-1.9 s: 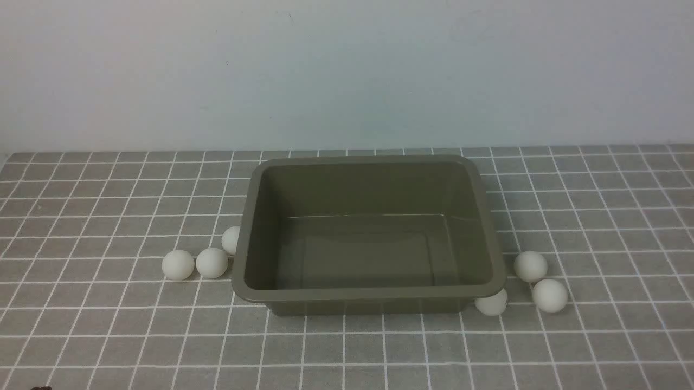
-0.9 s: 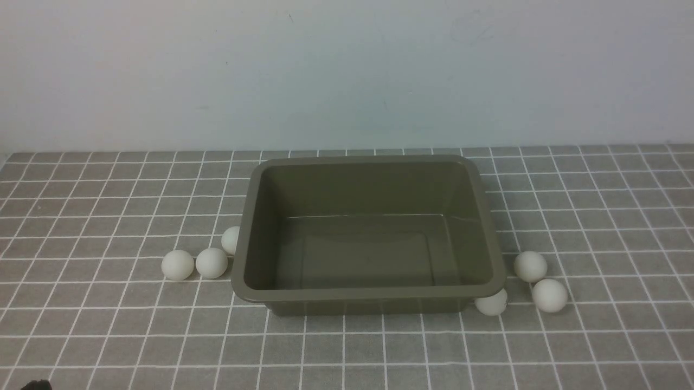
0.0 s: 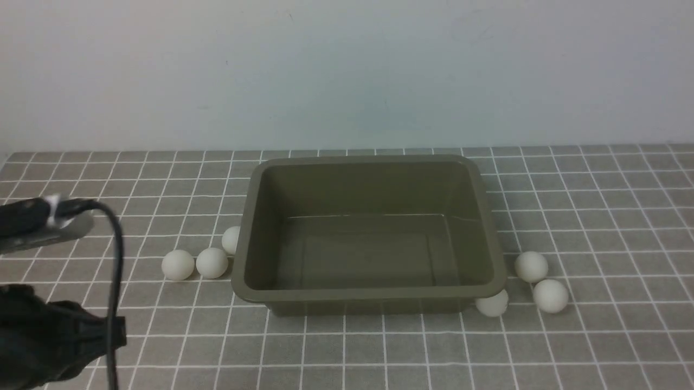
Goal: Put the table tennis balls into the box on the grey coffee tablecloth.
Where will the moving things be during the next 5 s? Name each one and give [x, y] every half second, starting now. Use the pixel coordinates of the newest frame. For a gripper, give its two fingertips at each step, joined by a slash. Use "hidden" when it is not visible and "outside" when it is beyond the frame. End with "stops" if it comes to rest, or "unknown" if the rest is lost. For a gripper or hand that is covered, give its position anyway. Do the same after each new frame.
white table tennis ball: [178, 265] [178, 265] [178, 265] [172, 264] [168, 262] [222, 268] [276, 273] [292, 269] [307, 262] [312, 262] [312, 270]
white table tennis ball: [211, 263] [211, 263] [211, 263] [228, 266] hidden hidden hidden hidden [247, 286] hidden [294, 217]
white table tennis ball: [491, 301] [493, 304] [491, 301] [491, 301] [491, 301] [491, 301] [491, 301] [491, 301] [513, 301] [545, 304] [563, 314]
white table tennis ball: [550, 296] [550, 296] [550, 296] [550, 296] [551, 296] [555, 296] [559, 296] [493, 230] [431, 223] [395, 231] [381, 220]
olive green plastic box: [368, 234] [368, 234] [368, 234] [368, 234] [368, 234] [368, 234] [368, 234] [368, 234] [381, 236] [390, 237] [391, 237]
robot's left gripper: [108, 338]/[108, 338] [163, 271]/[166, 271] [158, 248]/[199, 248] [150, 256]/[192, 258] [150, 242]/[177, 243] [278, 231]/[303, 237] [219, 172]/[230, 174] [188, 286]/[191, 287] [214, 277]/[256, 283] [234, 287]/[259, 290] [239, 198]/[264, 202]
robot's right gripper: outside outside outside outside outside [587, 280]/[621, 281] [534, 298]/[569, 297] [505, 219]/[534, 216] [433, 189]/[479, 179] [511, 185]/[555, 176] [565, 288]/[604, 288]

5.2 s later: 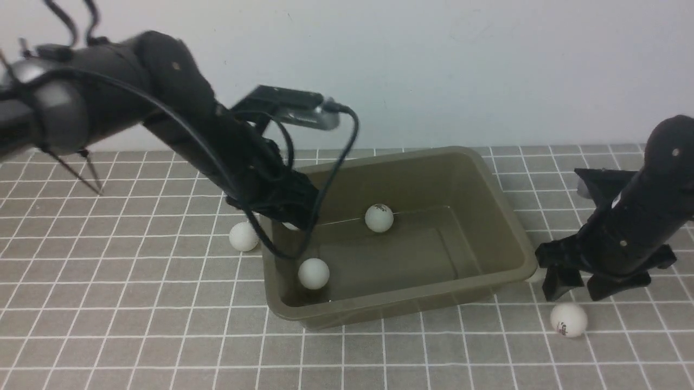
white table tennis ball: [313, 273] [312, 287] [313, 297] [314, 307] [320, 304] [321, 304] [308, 294] [330, 295] [340, 292] [349, 288] [343, 289]
white table tennis ball: [294, 217] [323, 230] [356, 225] [389, 220] [404, 219] [403, 218] [386, 217] [380, 221] stops
white table tennis ball: [244, 236] [244, 236] [244, 236] [244, 236] [215, 204] [326, 188] [287, 227] [287, 222] stops
white table tennis ball: [568, 320] [579, 337] [497, 288] [415, 239] [383, 236] [367, 235] [360, 239] [371, 247] [374, 258] [375, 270] [372, 270]
white table tennis ball: [530, 266] [530, 266] [530, 266] [530, 266] [530, 266] [530, 266] [532, 268] [538, 203] [471, 216] [393, 242] [378, 243]
white table tennis ball: [378, 218] [397, 215] [409, 212] [422, 209] [429, 209] [429, 209] [414, 213] [407, 212] stops
olive green plastic box: [391, 237] [391, 237] [391, 237] [391, 237] [395, 236] [395, 236] [369, 236] stops
robot's left gripper: [286, 216]/[310, 224] [294, 198]/[334, 211] [182, 185]/[182, 185] [221, 216]/[254, 223] [209, 206]/[232, 213] [319, 189]/[341, 197] [274, 187]/[310, 204] [208, 45]/[208, 45] [137, 182]/[137, 182] [48, 164]/[48, 164] outside
robot's right gripper: [551, 293]/[589, 293] [557, 337]/[597, 338] [527, 210]/[557, 210] [436, 155]/[481, 147] [605, 148]/[635, 145] [548, 238]/[583, 240] [509, 268]/[547, 265] [532, 216]/[561, 214] [420, 163]/[460, 157] outside outside

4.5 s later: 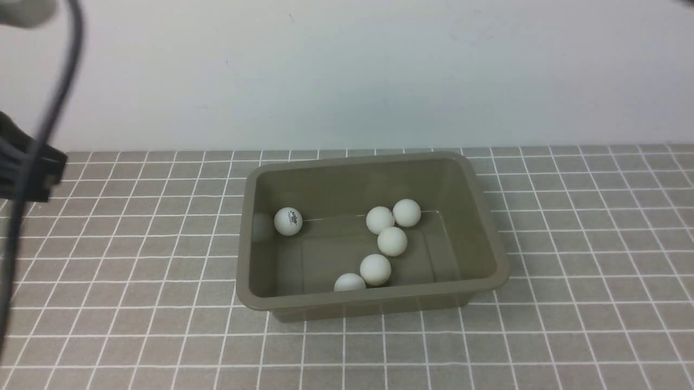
white table tennis ball: [393, 242] [378, 243] [368, 245] [374, 244] stops
robot's left gripper: [48, 164]/[48, 164] outside outside outside outside outside stops

